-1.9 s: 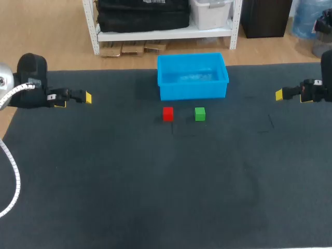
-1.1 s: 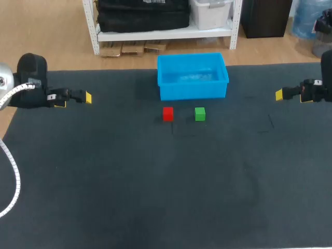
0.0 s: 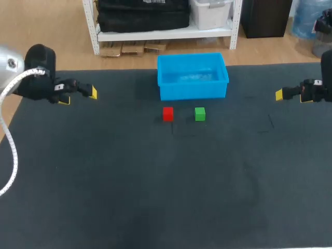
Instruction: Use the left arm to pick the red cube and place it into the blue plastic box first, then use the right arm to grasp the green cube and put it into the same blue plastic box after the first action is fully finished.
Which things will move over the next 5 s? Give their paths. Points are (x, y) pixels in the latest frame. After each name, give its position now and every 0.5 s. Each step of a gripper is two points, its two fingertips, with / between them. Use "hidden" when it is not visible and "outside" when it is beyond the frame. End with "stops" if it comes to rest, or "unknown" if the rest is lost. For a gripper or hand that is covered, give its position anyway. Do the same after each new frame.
left gripper: (70, 102)/(96, 95) (76, 97)/(106, 91) (85, 91)/(116, 87) (97, 85)/(129, 84) (108, 79)/(141, 78) (118, 74)/(151, 73) (127, 71)/(161, 70) (135, 74)/(168, 73) (140, 78)/(172, 77) (142, 86)/(175, 84) (146, 93)/(178, 93)

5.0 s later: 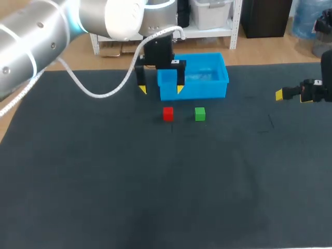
left gripper: (146, 94)/(178, 94) (148, 103)/(180, 103) (151, 108)/(181, 108) (151, 110)/(181, 110) (152, 112)/(182, 112) (153, 114)/(182, 115) (154, 113)/(182, 113) (152, 116)/(181, 115) (154, 119)/(182, 118) (152, 121)/(181, 119) (155, 121)/(177, 120)

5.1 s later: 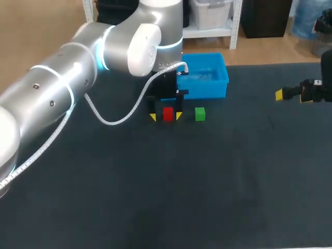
red cube: (168, 114) (166, 114) (165, 105) (164, 96) (162, 87) (157, 79) (154, 68) (153, 57) (158, 51) (163, 45) (167, 42)
left gripper: (156, 121)/(176, 120) (161, 121)/(172, 121) (160, 113)/(171, 112) (159, 104)/(170, 103) (157, 96)/(169, 94) (153, 88)/(165, 86) (150, 77)/(162, 75) (149, 66)/(162, 65) (154, 60)/(167, 59) (159, 54)/(171, 53) (163, 50)/(175, 50)

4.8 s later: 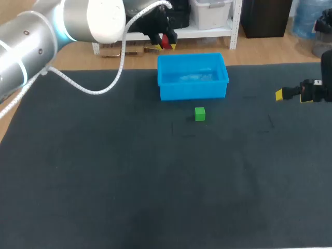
red cube: (166, 42) (168, 43) (170, 45) (171, 51) (173, 55) (177, 62) (186, 78) stops
left gripper: (162, 50)/(174, 49) (164, 50)/(176, 50) (166, 52)/(178, 52) (168, 58)/(179, 57) (170, 62)/(181, 61) (171, 65)/(183, 64) (167, 65)/(188, 65) (165, 60)/(190, 60) (161, 55)/(189, 55) (156, 48)/(183, 48) (147, 49)/(174, 49)

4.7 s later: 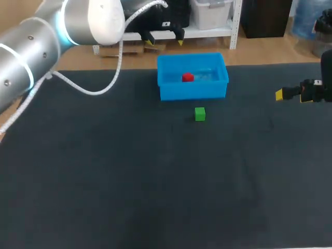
left gripper: (154, 46)/(181, 46) (142, 51)/(170, 51) (130, 57)/(158, 57) (123, 58)/(150, 61) (110, 67)/(135, 73) (106, 74)/(130, 80) (101, 80)/(124, 86) (97, 83)/(121, 89) (94, 85)/(118, 90) stops

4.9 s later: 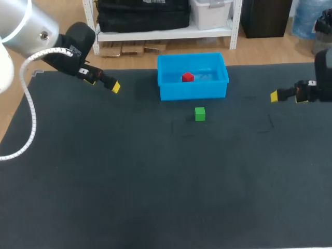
right gripper: (271, 98)/(296, 100) (265, 97)/(291, 98) (259, 96)/(285, 97) (252, 96)/(280, 96) (239, 100)/(269, 98) (227, 103)/(258, 100) (216, 103)/(248, 101) (205, 102)/(237, 100) (197, 102)/(230, 100) (192, 104)/(224, 102) (190, 107)/(221, 105)

